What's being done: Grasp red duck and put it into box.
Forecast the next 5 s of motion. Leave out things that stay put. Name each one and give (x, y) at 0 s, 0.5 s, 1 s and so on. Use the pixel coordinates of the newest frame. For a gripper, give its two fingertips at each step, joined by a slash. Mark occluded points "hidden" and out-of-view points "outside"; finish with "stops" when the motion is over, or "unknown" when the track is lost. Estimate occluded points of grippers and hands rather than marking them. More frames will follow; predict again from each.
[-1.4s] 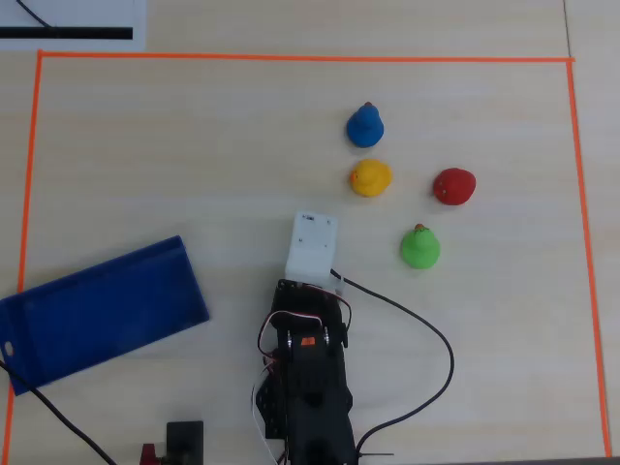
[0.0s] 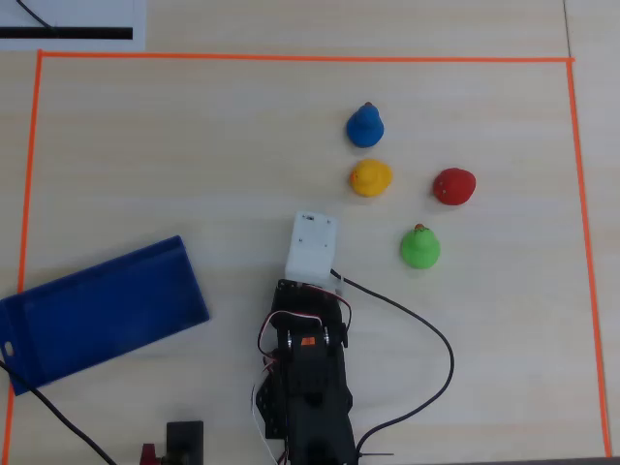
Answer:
red duck: (453, 186) (453, 186) (453, 186) (453, 186) (453, 186) (453, 186) (453, 186) (453, 186) (453, 186) (453, 186) (429, 187)
gripper: (301, 287)/(299, 287) (299, 287)/(298, 287) (299, 287)/(298, 287) (314, 266)/(304, 263) (448, 173)/(409, 145) (536, 195)/(504, 161) (518, 182)/(488, 150) (495, 175)/(467, 145) (499, 180)/(472, 150) (491, 185)/(463, 154) (481, 192)/(454, 163)

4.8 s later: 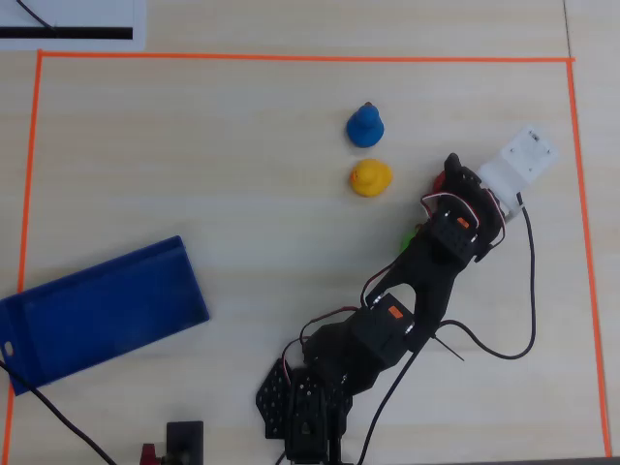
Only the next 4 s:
red duck: (453, 186) (392, 188) (330, 191) (268, 193) hidden hidden (131, 326) stops
gripper: (486, 188)/(459, 158) (461, 206)/(443, 191) (464, 192)/(459, 185) (267, 195)/(259, 190) (140, 301)/(130, 302) (140, 304)/(111, 307) (196, 190)/(177, 184) (327, 163)/(327, 163) (325, 198)/(325, 198)

